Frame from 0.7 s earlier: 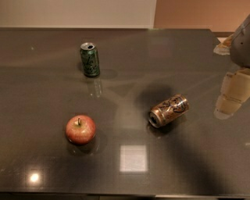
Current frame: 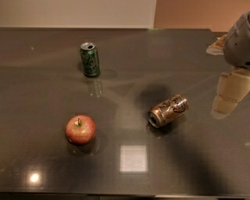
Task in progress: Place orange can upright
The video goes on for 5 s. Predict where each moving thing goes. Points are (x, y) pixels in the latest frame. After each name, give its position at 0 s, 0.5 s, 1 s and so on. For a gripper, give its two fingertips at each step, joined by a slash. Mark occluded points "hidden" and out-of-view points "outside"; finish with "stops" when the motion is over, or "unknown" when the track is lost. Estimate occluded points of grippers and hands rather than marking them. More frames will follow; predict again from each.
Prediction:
orange soda can: (169, 111) (169, 111) (169, 111) (169, 111) (169, 111) (169, 112) (171, 114) (170, 112) (167, 106) (162, 98) (156, 89)
robot gripper: (207, 52)/(217, 117) (189, 60)/(210, 120) (171, 68)/(203, 124) (156, 77)/(197, 129) (148, 87)/(192, 136) (146, 96)/(186, 137) (151, 109)/(172, 132) (150, 106)/(168, 128) (147, 99)/(164, 120) (144, 88)/(160, 111) (140, 76)/(154, 99)

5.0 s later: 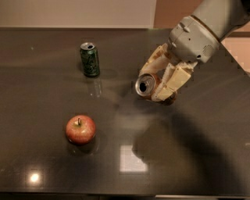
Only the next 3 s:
robot gripper: (140, 76)/(154, 99) (142, 73)/(154, 95) (145, 71)/(153, 91) (152, 70)/(157, 89) (158, 71)/(162, 90) (160, 71)/(163, 90) (160, 71)/(163, 89)

